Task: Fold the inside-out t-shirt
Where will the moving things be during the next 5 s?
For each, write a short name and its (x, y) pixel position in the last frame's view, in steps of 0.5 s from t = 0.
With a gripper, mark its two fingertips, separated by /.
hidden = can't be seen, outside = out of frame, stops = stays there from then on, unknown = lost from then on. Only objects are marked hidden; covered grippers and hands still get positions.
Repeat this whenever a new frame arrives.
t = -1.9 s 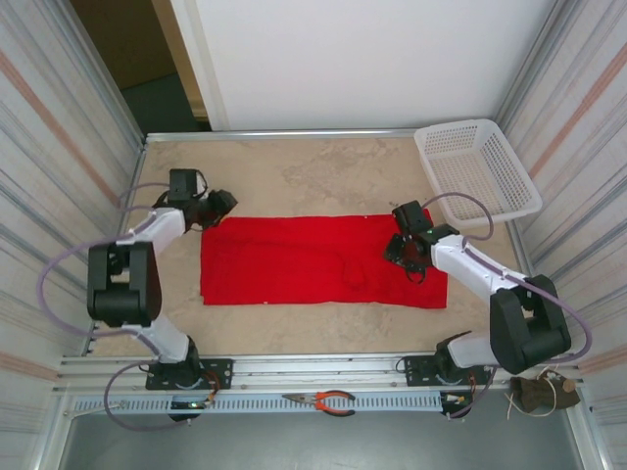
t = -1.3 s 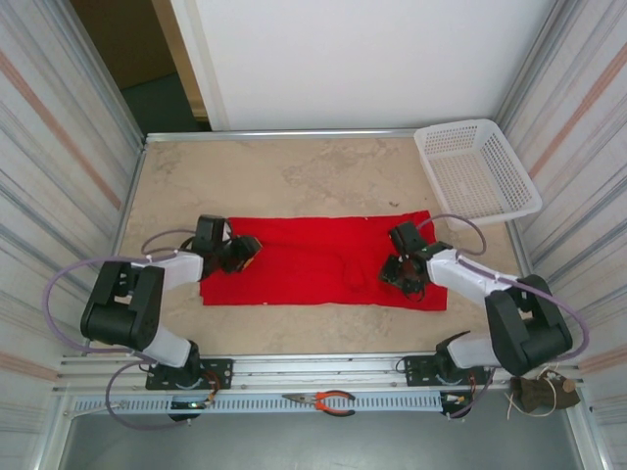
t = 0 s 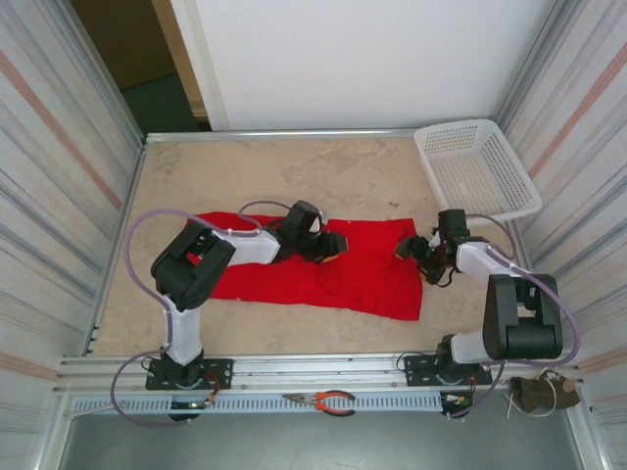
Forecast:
red t-shirt with teddy bear print: (304, 262) (303, 262) (304, 263) (309, 263) (322, 265) (328, 268) (316, 268) (294, 269) (279, 270) (267, 270) (265, 271)
robot's left gripper: (338, 255)/(347, 250) (341, 257)/(351, 252) (342, 256)/(352, 252) (287, 220)/(296, 213) (275, 244)/(284, 238) (277, 244)/(287, 238) (245, 237)/(254, 229) (245, 250)/(254, 241) (220, 211)/(227, 201) (208, 215)/(213, 204) (195, 207)/(200, 195)
robot's right gripper: (397, 254)/(416, 271) (388, 252)/(407, 268) (390, 258)/(402, 267) (412, 261)/(413, 261) (427, 258)/(427, 258) (427, 245)/(428, 245) (394, 235)/(395, 235) (344, 231)/(345, 231) (281, 235)/(282, 235) (246, 238)/(246, 238) (218, 255)/(245, 251)

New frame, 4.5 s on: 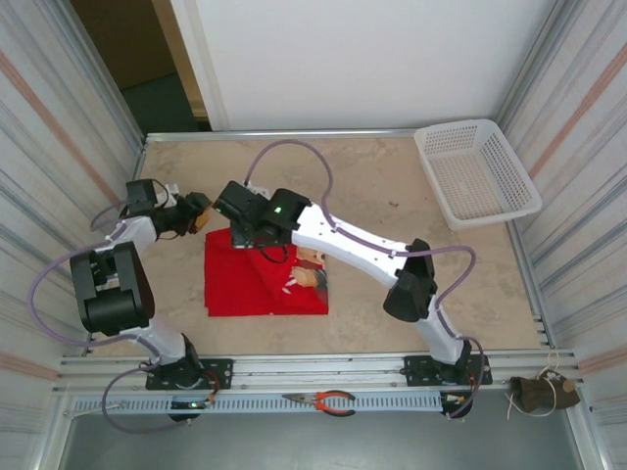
robot's left gripper: (209, 215)/(214, 204) (195, 207)/(200, 195) (218, 233)/(225, 222) (207, 233)/(216, 221) (199, 227)/(207, 215) (194, 223)/(202, 210) (232, 230)/(248, 224) (236, 243)/(256, 246) (248, 244)/(248, 244) (228, 219)/(229, 219) (216, 220)/(217, 220)
robot's right gripper: (247, 237)/(248, 237) (215, 257)/(242, 252) (297, 245)/(317, 246) (261, 270)/(276, 269) (255, 282)/(255, 282) (220, 312)/(231, 309) (314, 229)/(330, 234) (313, 239)/(330, 243) (311, 241)/(328, 244) (296, 251)/(313, 254) (298, 256)/(314, 259)

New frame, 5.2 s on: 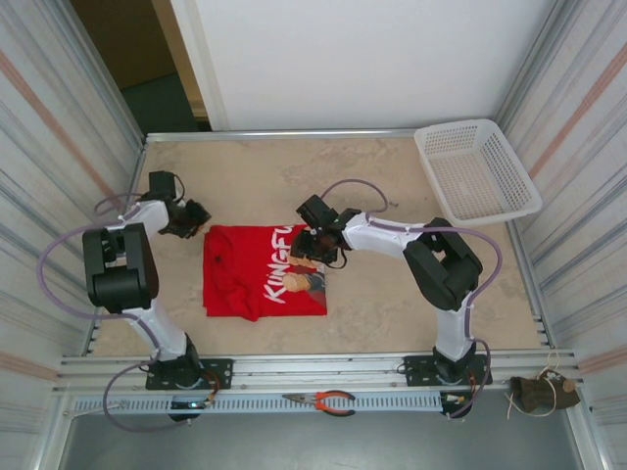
red t-shirt with teddy bear print: (265, 271) (265, 271) (265, 271) (275, 268) (310, 257) (335, 249) (339, 249) (338, 249) (337, 252) stops
robot's left gripper: (204, 224)/(209, 219) (230, 219)/(242, 212) (273, 269)/(285, 263) (232, 297)/(244, 286) (264, 271)/(278, 261) (305, 211)/(319, 205) (289, 198)/(305, 194) (300, 272)/(317, 270) (295, 296)/(311, 292) (271, 212)/(286, 202) (282, 222)/(297, 214)
robot's right gripper: (297, 253)/(313, 256) (311, 225)/(329, 229) (309, 227)/(326, 230) (318, 230)/(318, 230) (374, 241)/(374, 241) (368, 282)/(383, 290) (389, 234)/(405, 243) (358, 249)/(371, 254) (355, 277)/(368, 282) (360, 252)/(373, 257) (361, 265)/(374, 270)

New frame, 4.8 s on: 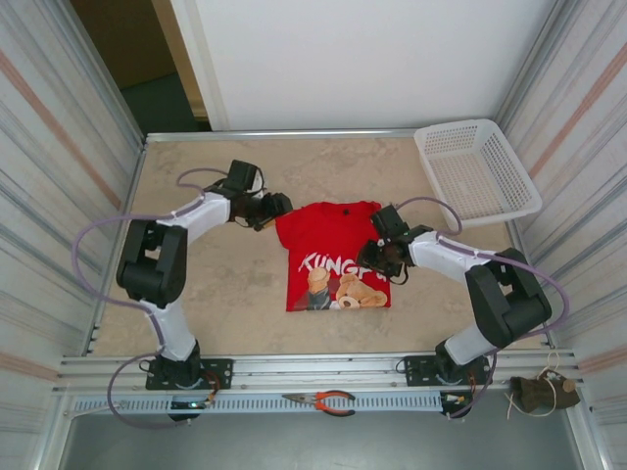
robot's left gripper: (276, 221)/(291, 211) (287, 222)/(302, 215) (295, 224)/(296, 224) (288, 214)/(303, 209) (295, 222)/(298, 222) (312, 208)/(312, 208) (301, 210)/(302, 210) (288, 215)/(295, 207) (310, 199)/(319, 193) (292, 205)/(301, 198) (314, 248)/(323, 244)

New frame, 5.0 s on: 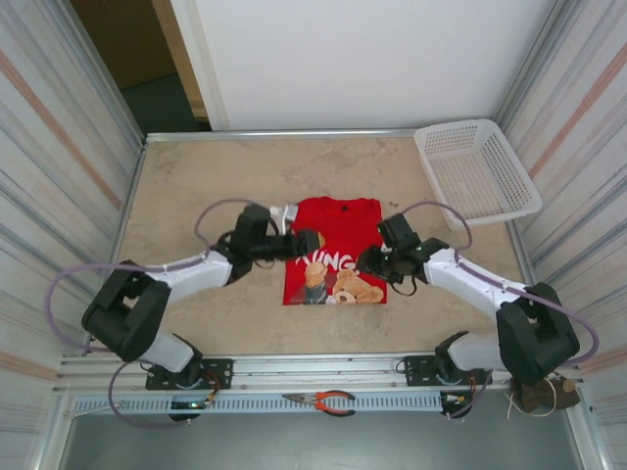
red t-shirt with teddy bear print: (335, 252) (330, 262) (329, 267) (329, 267) (329, 267) (329, 267) (329, 267) (329, 267) (329, 266) (327, 250) (326, 237)
robot's left gripper: (314, 246)/(323, 242) (298, 292)/(309, 288) (263, 224)/(278, 216) (273, 226)/(293, 219) (280, 235)/(299, 231) (282, 234)/(298, 229) (289, 231)/(300, 226) (290, 232)/(298, 227) (296, 231)/(297, 230) (295, 211)/(296, 211) (287, 166)/(288, 166)
robot's right gripper: (360, 266)/(372, 271) (360, 296)/(371, 300) (375, 225)/(394, 235) (366, 226)/(387, 234) (361, 229)/(380, 236) (353, 231)/(370, 237) (357, 231)/(370, 237) (356, 228)/(363, 233) (357, 230)/(357, 231) (358, 216)/(358, 217) (354, 174)/(354, 174)

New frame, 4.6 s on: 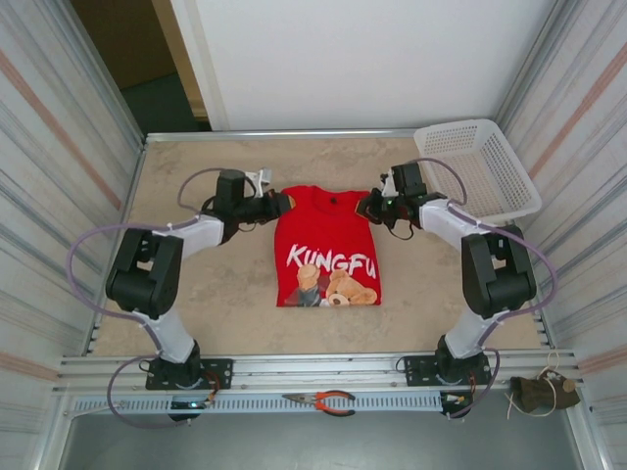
red t-shirt with teddy bear print: (326, 248) (326, 235) (326, 222) (329, 210) (329, 209) (339, 217) (339, 217) (340, 217) (341, 216) (318, 249) (312, 264)
robot's left gripper: (294, 204)/(294, 204) (286, 143)/(286, 143) (285, 185)/(286, 185) (286, 186)/(287, 186) (291, 166)/(292, 166) (310, 163)/(318, 159) (273, 175)/(287, 166) (280, 223)/(298, 216) (287, 225)/(287, 225) (268, 258)/(268, 258) (247, 285)/(263, 277)
robot's right gripper: (357, 211)/(358, 211) (355, 155)/(356, 155) (356, 191)/(357, 191) (356, 195)/(357, 196) (360, 193)/(360, 194) (378, 193)/(383, 197) (375, 205)/(394, 215) (345, 259)/(365, 266) (350, 263)/(350, 263) (340, 279)/(340, 279) (358, 278)/(380, 285)

